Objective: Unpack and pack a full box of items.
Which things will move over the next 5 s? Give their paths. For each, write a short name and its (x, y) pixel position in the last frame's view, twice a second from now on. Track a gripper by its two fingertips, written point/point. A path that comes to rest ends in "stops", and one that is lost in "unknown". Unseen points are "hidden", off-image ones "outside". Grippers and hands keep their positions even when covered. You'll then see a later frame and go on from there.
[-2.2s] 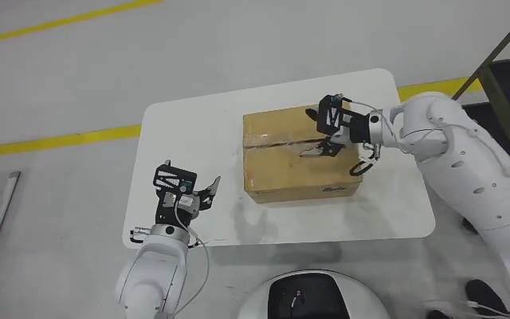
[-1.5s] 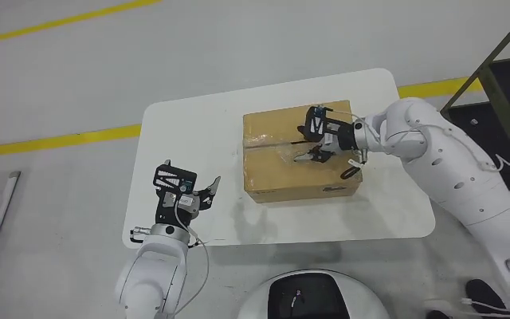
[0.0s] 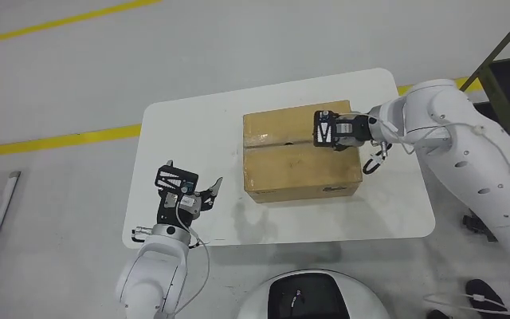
robot's left gripper: (166, 163)/(224, 180) (166, 163)/(224, 180) (204, 151)/(236, 162) (222, 156)/(223, 156) (262, 146)/(262, 146) (236, 138)/(278, 159) (228, 138)/(282, 165) stops
robot's right gripper: (316, 136)/(316, 135) (315, 137)/(315, 137) (318, 138)/(318, 137) (330, 148)/(329, 111) (323, 142)/(334, 113) (308, 169)/(320, 127) (295, 152)/(297, 148) (305, 130)/(305, 129) (305, 132)/(304, 128) (328, 151)/(326, 99) (317, 159)/(329, 112)

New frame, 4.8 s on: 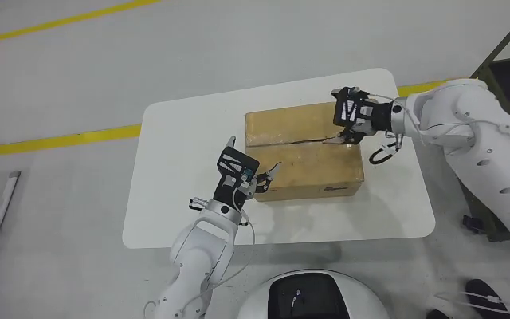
robot's left gripper: (228, 138)/(282, 165) (228, 138)/(282, 165) (228, 138)/(282, 165) (228, 138)/(282, 165) (228, 139)/(282, 166) (254, 126)/(268, 133) (266, 135)/(267, 135) (265, 136)/(265, 136) (263, 140)/(263, 141) (265, 141)/(265, 141) (257, 134)/(274, 144)
robot's right gripper: (324, 146)/(336, 92) (312, 155)/(318, 130) (307, 147)/(311, 132) (303, 140)/(303, 139) (312, 125)/(312, 125) (312, 132)/(312, 132) (314, 136)/(314, 135) (317, 141)/(317, 138) (319, 147)/(319, 124) (335, 148)/(345, 96) (322, 163)/(331, 133)

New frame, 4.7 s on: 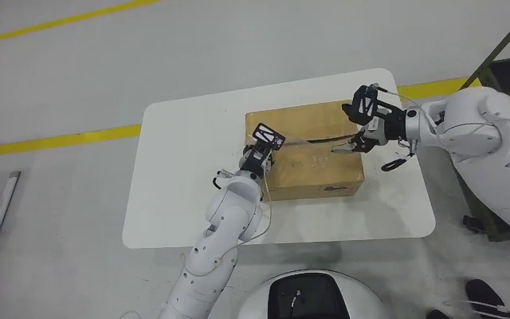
robot's left gripper: (266, 140)/(266, 140) (253, 132)/(277, 147) (257, 134)/(273, 143) (257, 134)/(273, 144) (256, 134)/(273, 143) (255, 133)/(273, 144) (256, 134)/(274, 145) (257, 134)/(276, 146) (251, 132)/(278, 148) (239, 130)/(283, 154) (237, 129)/(282, 153)
robot's right gripper: (333, 154)/(347, 106) (320, 158)/(322, 148) (314, 161)/(319, 145) (309, 159)/(312, 146) (315, 137)/(315, 137) (314, 128)/(315, 122) (339, 147)/(355, 96) (323, 172)/(336, 129) (326, 173)/(332, 149) (328, 160)/(328, 160) (330, 147)/(330, 147)

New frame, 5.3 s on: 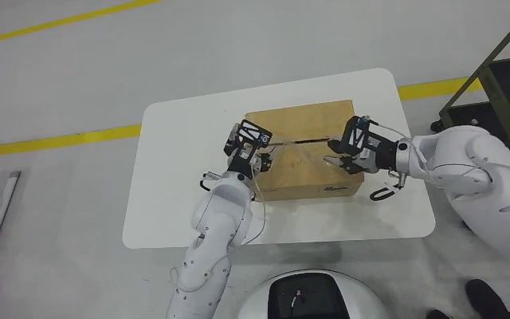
clear packing tape strip: (292, 149) (291, 148) (293, 148) (299, 146) (301, 144) stops
robot's left gripper: (231, 126)/(278, 150) (210, 132)/(261, 151) (214, 130)/(265, 150) (213, 129)/(264, 149) (241, 126)/(278, 143) (277, 136)/(277, 136) (283, 141)/(284, 141) (287, 142)/(287, 142) (299, 144)/(302, 146) (279, 125)/(316, 149) (191, 129)/(247, 148)
robot's right gripper: (324, 161)/(330, 143) (311, 184)/(327, 138) (319, 172)/(323, 157) (331, 149)/(331, 149) (333, 140)/(333, 140) (332, 143)/(334, 137) (334, 151)/(337, 132) (350, 149)/(356, 126) (372, 144)/(389, 115) (370, 134)/(387, 112) (329, 128)/(329, 128)

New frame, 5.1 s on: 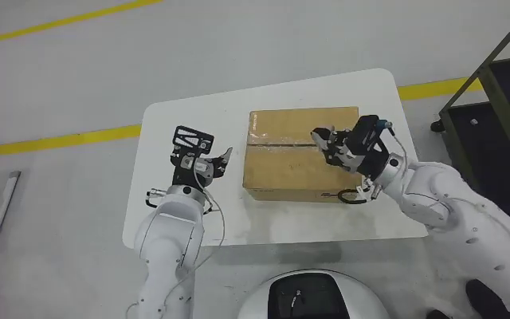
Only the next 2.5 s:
robot's left gripper: (177, 133)/(234, 151) (172, 134)/(230, 152) (172, 134)/(230, 152) (172, 134)/(230, 152) (189, 142)/(250, 164) (189, 142)/(250, 164)
robot's right gripper: (311, 132)/(311, 132) (278, 141)/(278, 140) (315, 138)/(315, 137) (375, 122)/(375, 122) (409, 129)/(409, 128) (388, 144)/(432, 127)

